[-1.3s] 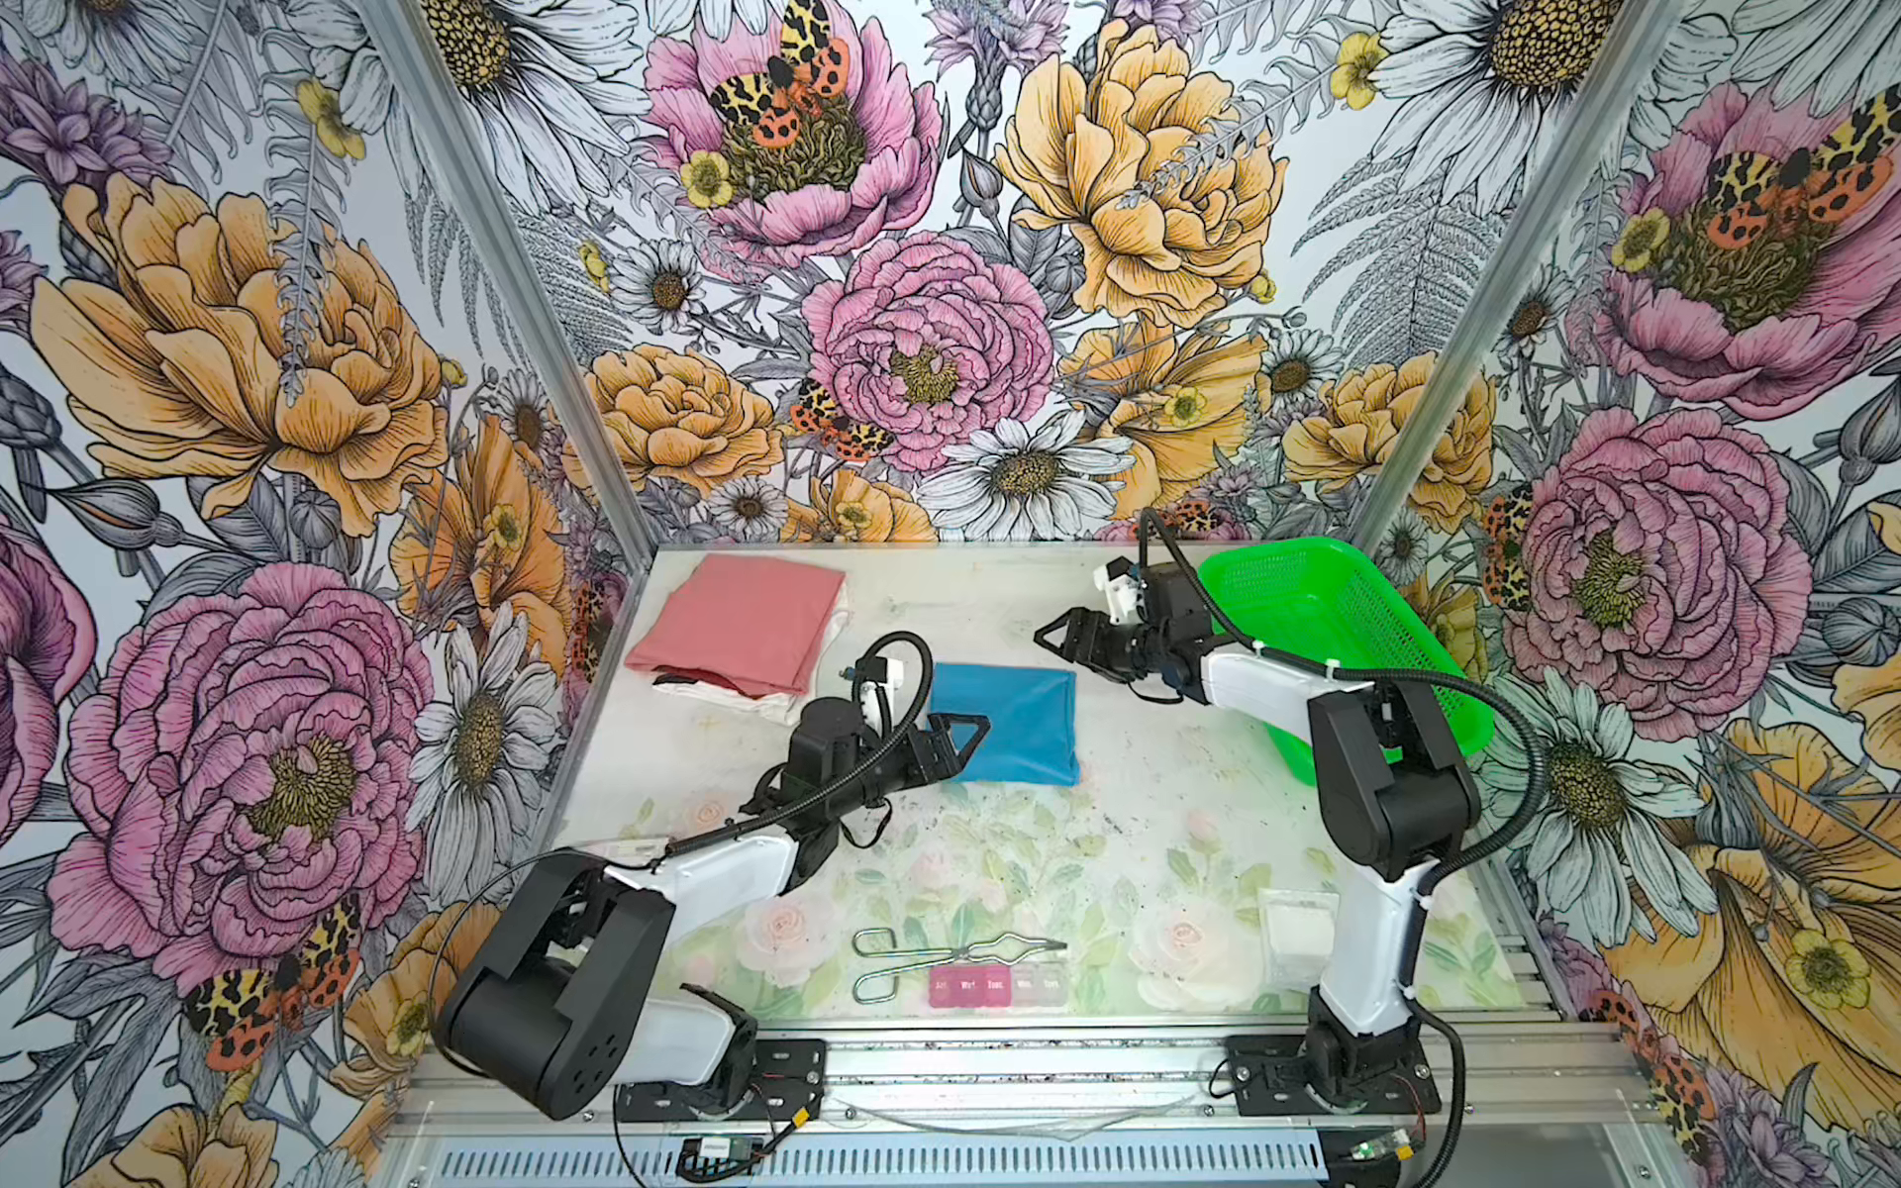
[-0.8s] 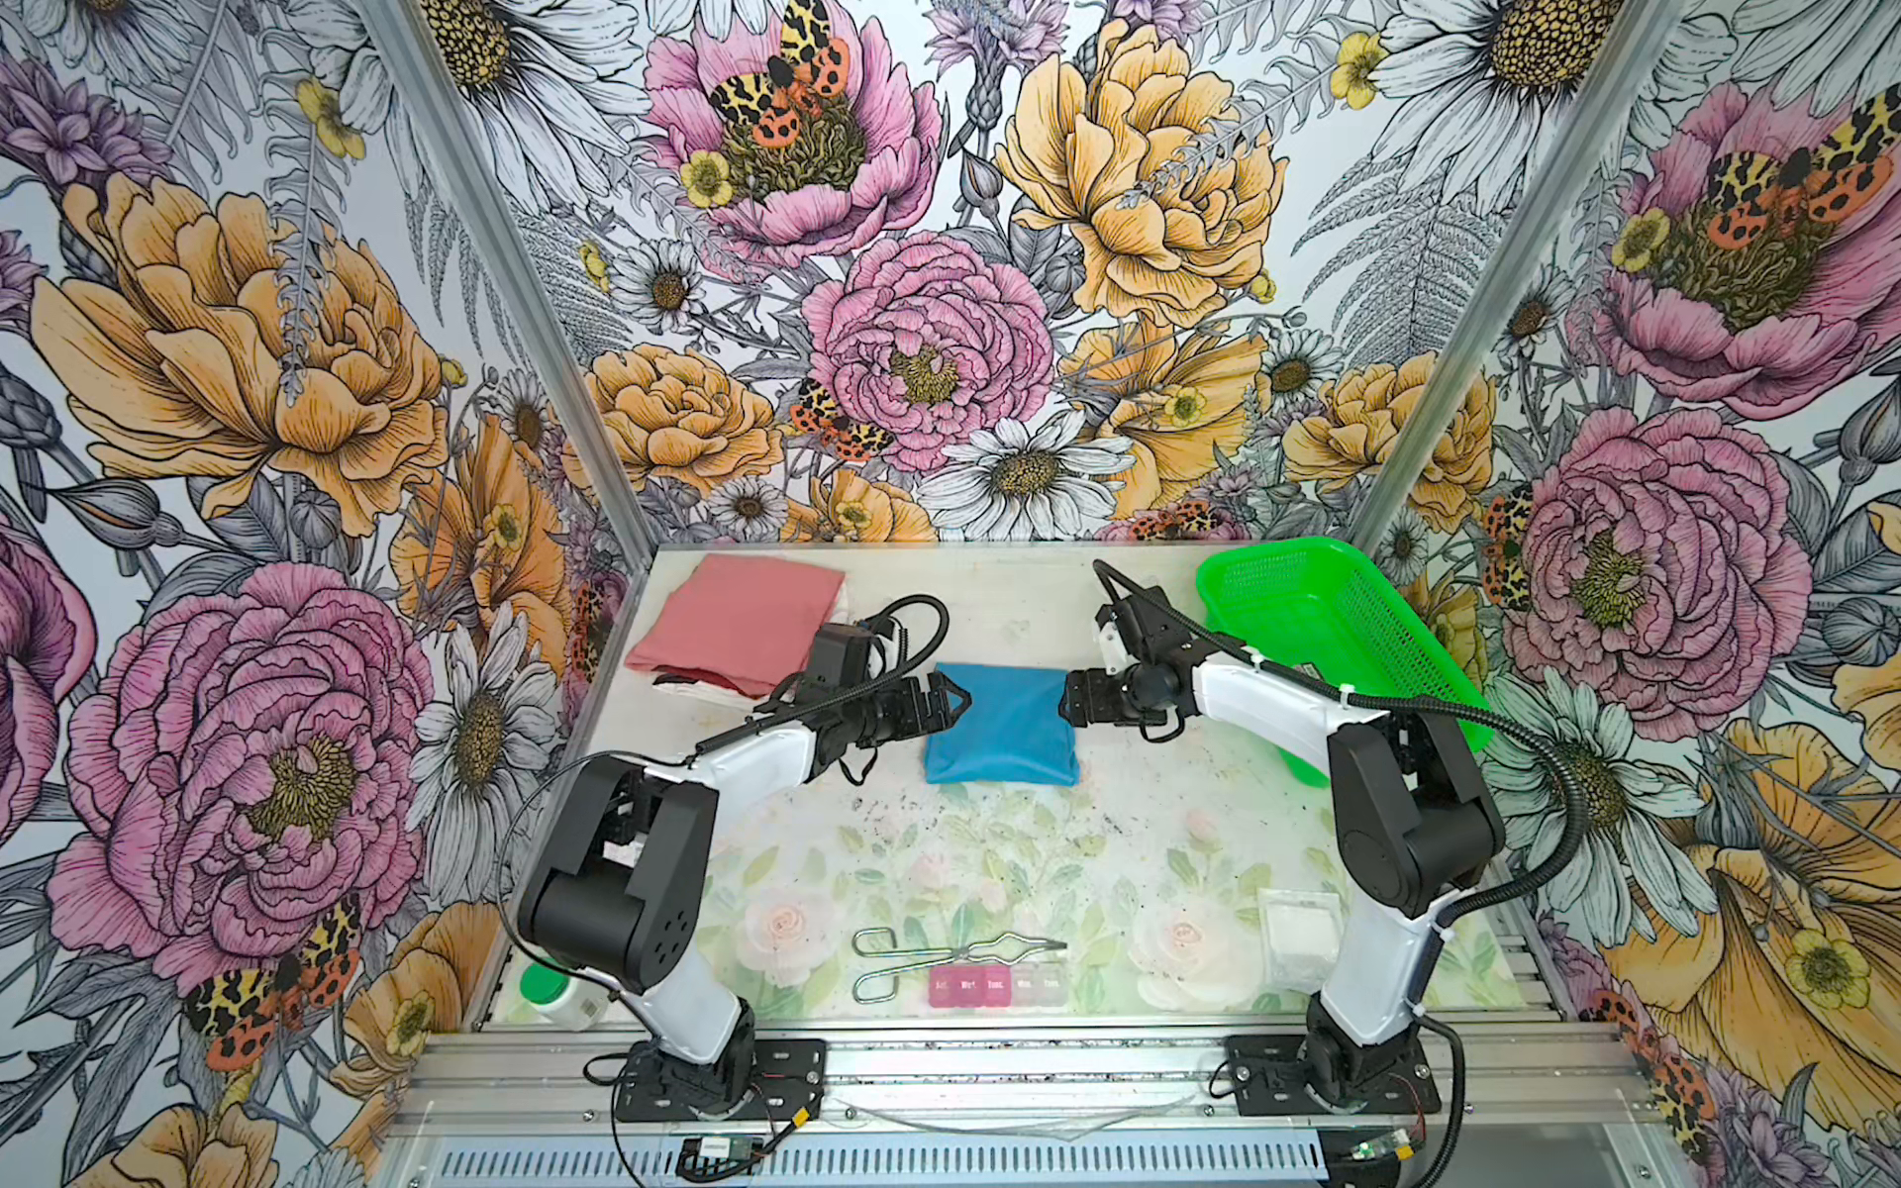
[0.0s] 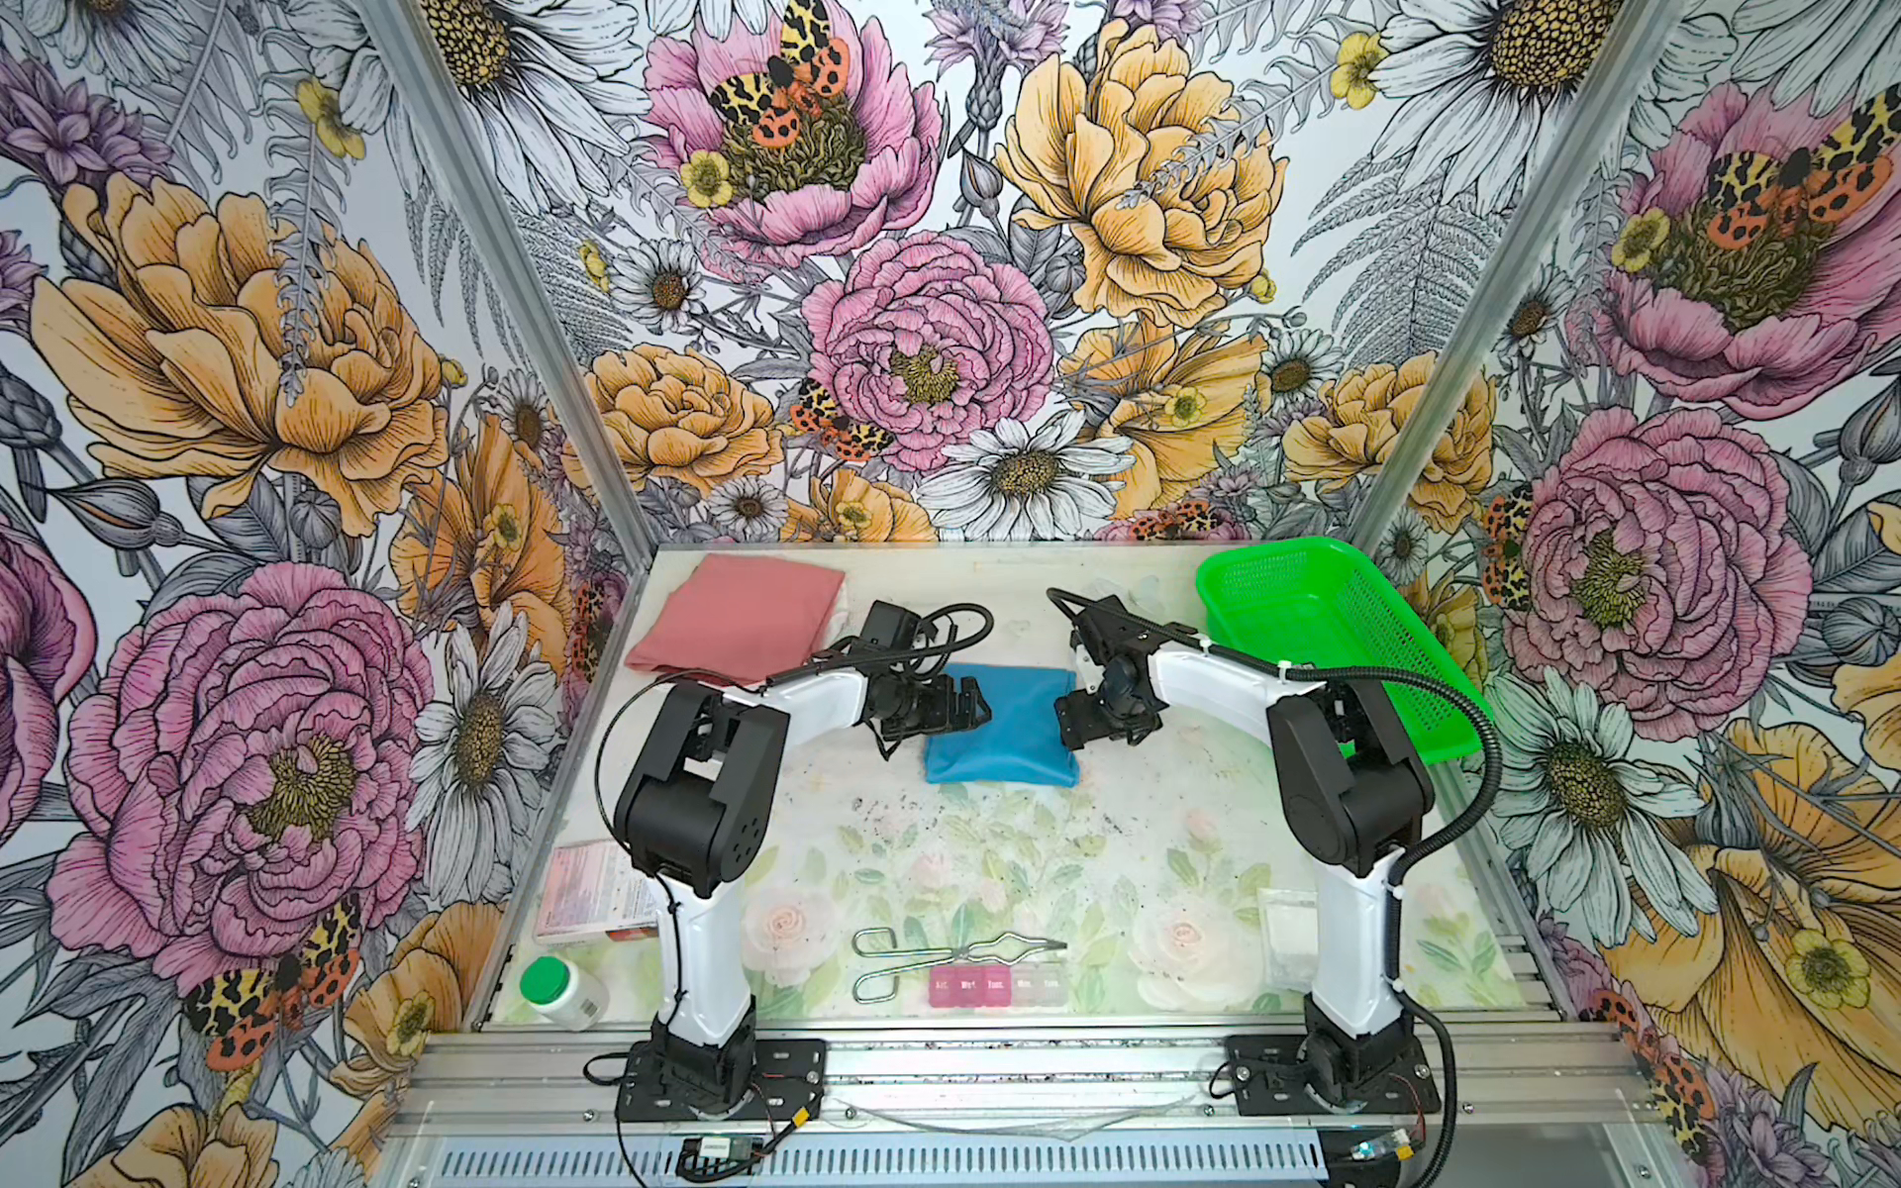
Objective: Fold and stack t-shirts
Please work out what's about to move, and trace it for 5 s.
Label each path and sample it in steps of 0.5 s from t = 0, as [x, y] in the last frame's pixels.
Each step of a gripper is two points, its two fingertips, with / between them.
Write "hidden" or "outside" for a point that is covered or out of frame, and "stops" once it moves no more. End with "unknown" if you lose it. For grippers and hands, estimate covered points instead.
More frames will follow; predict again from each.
folded blue t-shirt: [1001, 725] [1004, 725] [1013, 725] [951, 717] [849, 640] [792, 622] [765, 615] [753, 618] stops
robot's left gripper: [932, 726]/[989, 717] [955, 724]/[1019, 725] [997, 730]/[1010, 730] [953, 727]/[963, 729] [825, 631]/[836, 634] [769, 598]/[778, 603] [744, 591]/[753, 596] [699, 560]/[763, 586] [742, 570]/[799, 567] [783, 603]/[823, 585] [750, 535]/[804, 532]
robot's right gripper: [1068, 738]/[1122, 726] [1064, 738]/[1117, 723] [1067, 738]/[1120, 725] [1124, 697]/[1183, 692] [1132, 707]/[1192, 702] [1134, 708]/[1193, 704] [1127, 720]/[1185, 716] [1125, 719]/[1183, 715] [1125, 719]/[1182, 716] [1125, 724]/[1182, 720] [1091, 715]/[1145, 698]

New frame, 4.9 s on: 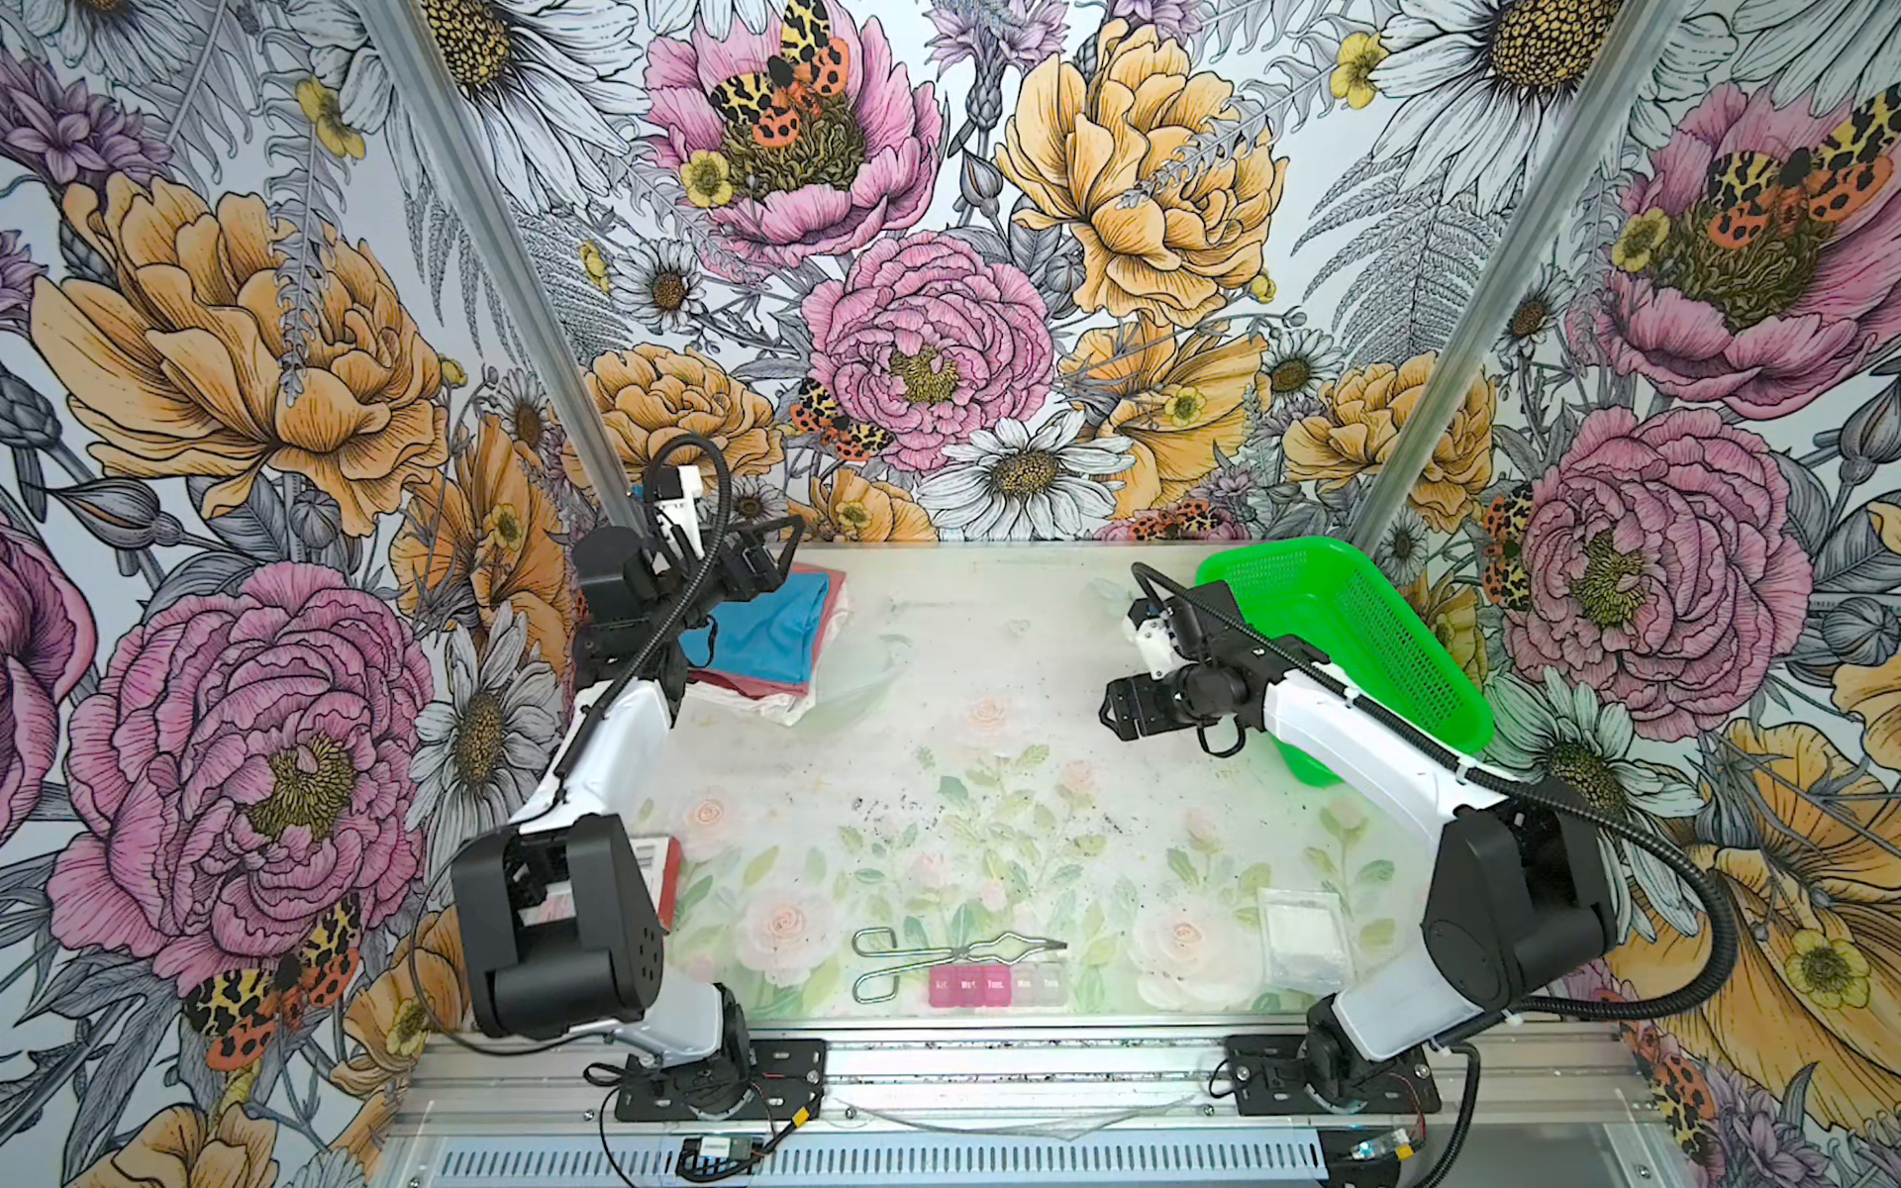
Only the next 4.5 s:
robot's left gripper: [755, 526]/[802, 522] [758, 609]/[838, 605] [728, 748]/[810, 741] [666, 750]/[744, 722] [677, 711]/[753, 690] [703, 695]/[776, 681] [723, 699]/[798, 694] [698, 709]/[775, 695] [714, 704]/[792, 699] [738, 701]/[815, 707]
robot's right gripper: [1102, 718]/[1157, 705] [1045, 753]/[1093, 715] [1114, 754]/[1184, 715] [1179, 713]/[1255, 696] [1207, 689]/[1285, 680] [1236, 677]/[1312, 681] stops

